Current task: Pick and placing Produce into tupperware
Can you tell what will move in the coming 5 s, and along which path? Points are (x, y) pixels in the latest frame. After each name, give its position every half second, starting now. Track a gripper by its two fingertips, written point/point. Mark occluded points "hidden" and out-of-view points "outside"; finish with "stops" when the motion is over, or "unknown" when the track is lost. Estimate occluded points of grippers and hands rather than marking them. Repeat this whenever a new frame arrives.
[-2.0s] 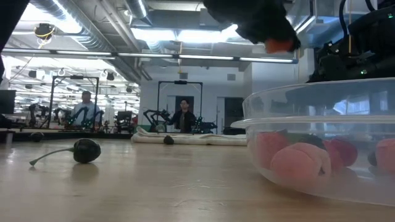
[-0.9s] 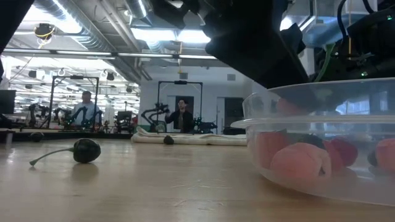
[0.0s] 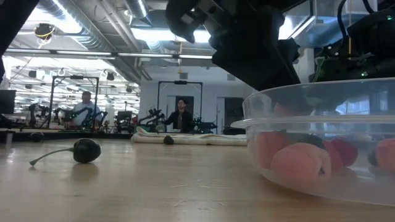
red strawberry: (289, 111) (279, 144) stops
robot's left gripper: (308, 111)/(303, 109) (307, 113)/(299, 109) (261, 34)/(256, 24) (225, 38)/(224, 32) (206, 86)/(205, 81) (186, 116)/(186, 115) (168, 134)/(166, 134) (176, 132)/(174, 132) (174, 137)/(171, 139) (172, 146)/(168, 149) (169, 147)/(166, 150)

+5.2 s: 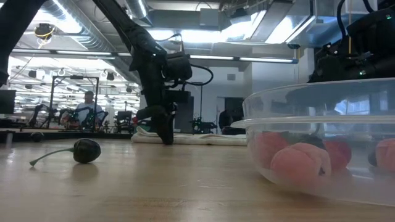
red strawberry: (279, 144) (279, 144) (279, 144) (279, 144) (279, 144) (279, 144) (279, 144) (279, 144) (263, 144) hidden hidden
blackberry: (169, 140) (169, 140) (185, 113) (206, 86) (255, 65) (297, 81) (305, 111) (322, 132) (339, 151) (332, 152) (327, 152)
clear plastic tupperware: (336, 141) (336, 141) (336, 141) (336, 141) (336, 141) (336, 141) (336, 141) (336, 141) (326, 140) (315, 140) (312, 139)
robot's left gripper: (169, 148)/(167, 149) (171, 143)/(169, 144) (178, 121)/(176, 122) (213, 87)/(211, 85) (258, 62)/(253, 56) (322, 80)/(315, 75) (318, 115)/(313, 114) (319, 115)/(313, 113) (282, 117)/(274, 116) (212, 64)/(200, 57) (174, 57)/(164, 49)

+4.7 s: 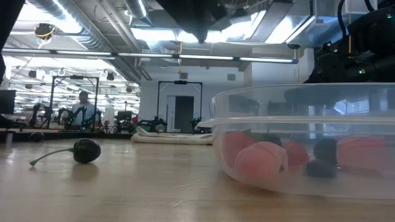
dark cherry with long stem: (85, 151) (85, 151) (85, 151) (85, 151) (85, 151) (85, 151) (90, 151) (94, 150) (139, 116) (215, 69) (281, 50)
robot's left gripper: (202, 41)/(192, 33) (143, 84)/(132, 77) (129, 114)/(108, 107) (125, 112)/(106, 100) (117, 133)/(91, 128) (101, 162)/(72, 165) (103, 162)/(80, 166) (100, 163)/(89, 165) (134, 136)/(125, 136) (233, 61)/(227, 56) (290, 55)/(285, 49)

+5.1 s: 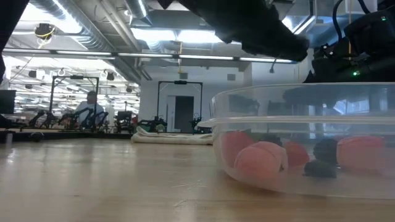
blackberry: (327, 152) (327, 152) (344, 139) (347, 138) (345, 140) (341, 143) (339, 144) (336, 150) stops
dark cherry with long stem: (296, 49) (308, 101) (318, 125) (320, 129) (318, 132) (315, 135) (312, 141) (309, 147) (307, 148) (305, 148) (303, 148)
clear plastic tupperware: (312, 139) (312, 139) (320, 112) (321, 109) (320, 111) (319, 114) (317, 117) (314, 136) (314, 139) stops
robot's left gripper: (305, 52)/(301, 46) (325, 102)/(324, 100) (321, 144)/(320, 146) (323, 142)/(323, 144) (323, 143)/(323, 144) (322, 143)/(320, 146) (322, 143)/(319, 147) (323, 137)/(320, 141) (313, 95)/(308, 91) (210, 53)/(205, 46) (149, 53)/(148, 48)

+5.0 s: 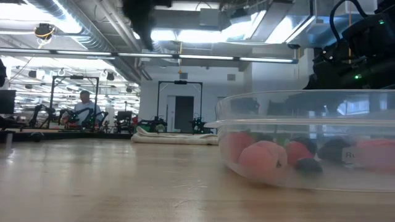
robot's left gripper: (152, 51)/(151, 46) (105, 72)/(107, 71) (60, 100)/(61, 104) (61, 112)/(63, 116) (57, 112)/(62, 117) (52, 117)/(56, 123) (50, 123)/(53, 126) (59, 127)/(62, 122) (98, 109)/(93, 105) (67, 118)/(56, 118) (58, 130)/(46, 130)

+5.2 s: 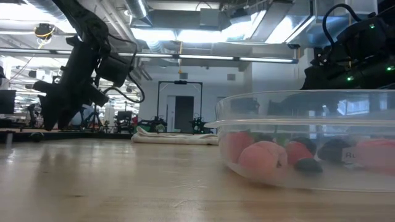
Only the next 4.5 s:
dark cherry: (36, 137) (36, 137) (36, 137) (36, 137) (36, 137) (36, 137) (49, 134) (97, 121) (161, 98) (223, 73)
robot's left gripper: (61, 130)/(49, 131) (45, 135)/(31, 138) (41, 137)/(26, 141) (45, 140)/(29, 145) (43, 142)/(31, 145) (40, 142)/(32, 144) (42, 141)/(36, 143) (100, 126)/(98, 125) (168, 86)/(164, 82) (229, 70)/(223, 64)

